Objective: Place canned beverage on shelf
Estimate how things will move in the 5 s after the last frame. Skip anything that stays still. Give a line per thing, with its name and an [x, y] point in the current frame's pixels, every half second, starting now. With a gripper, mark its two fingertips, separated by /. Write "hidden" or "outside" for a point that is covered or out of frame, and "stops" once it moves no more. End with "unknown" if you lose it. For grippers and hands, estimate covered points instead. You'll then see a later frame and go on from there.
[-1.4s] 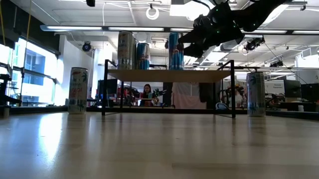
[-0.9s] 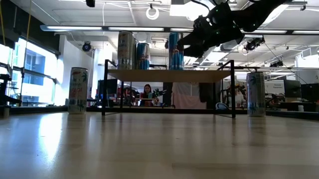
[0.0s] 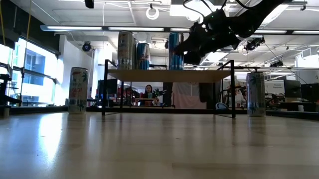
blue and silver Red Bull can: [176, 52] [176, 52] [176, 52] [176, 52] [172, 47] [162, 43] [156, 44] [152, 48] [148, 52] [147, 51] [146, 53]
robot's right gripper: [174, 51]/[174, 61] [174, 52]/[175, 62] [172, 50]/[172, 59] [171, 49]/[172, 55] [170, 49]/[171, 55] [159, 36]/[163, 41] [143, 44]/[151, 48] [143, 48]/[151, 52] [140, 52]/[148, 56] stops

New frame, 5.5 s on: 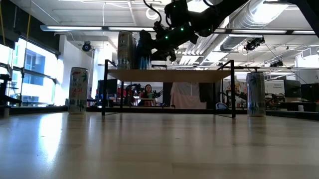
robot's right gripper: [137, 55]/[146, 60] [135, 54]/[147, 59] [145, 55]/[157, 58] [162, 41]/[166, 48] [163, 21]/[166, 39] [162, 17]/[166, 37] [160, 40]/[160, 40] [158, 47]/[158, 47] [150, 48]/[150, 48] stops

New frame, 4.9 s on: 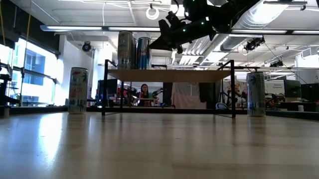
robot's right gripper: [150, 47]/[150, 47] [147, 53]/[147, 53] [149, 54]/[149, 54] [155, 52]/[155, 52] [151, 48]/[151, 48] [149, 47]/[149, 47] [153, 42]/[153, 42] [156, 39]/[156, 39] [147, 54]/[147, 54] [143, 52]/[143, 52] [142, 51]/[142, 51]

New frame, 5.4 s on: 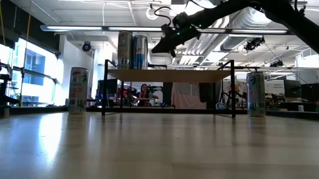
robot's right gripper: [151, 52]/[151, 52] [170, 44]/[170, 44] [180, 33]/[180, 33] outside outside outside outside outside outside outside [184, 4]/[184, 4]

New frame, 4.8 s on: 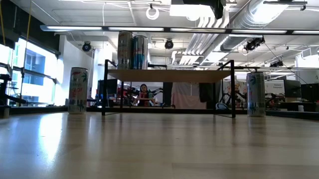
robot's right gripper: [184, 2]/[184, 2] [185, 5]/[185, 5] [185, 5]/[185, 5] [184, 9]/[184, 9] [173, 7]/[173, 7] stops

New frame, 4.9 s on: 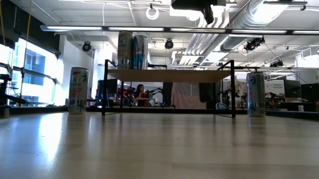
white Celsius can with palm trees: hidden hidden hidden hidden [58, 74] [66, 76] [66, 76] [67, 76] [65, 77] [63, 78] [62, 79]
robot's left gripper: outside outside outside outside [53, 59]/[58, 52] [58, 61]/[64, 54] [58, 61]/[65, 54] [58, 61]/[65, 54] [60, 61]/[66, 52] [79, 29]/[84, 12] [80, 2]/outside
robot's right gripper: [173, 7]/[173, 7] [173, 7]/[173, 7] [173, 7]/[173, 7] [173, 7]/[173, 7] [172, 5]/[172, 5] outside stops

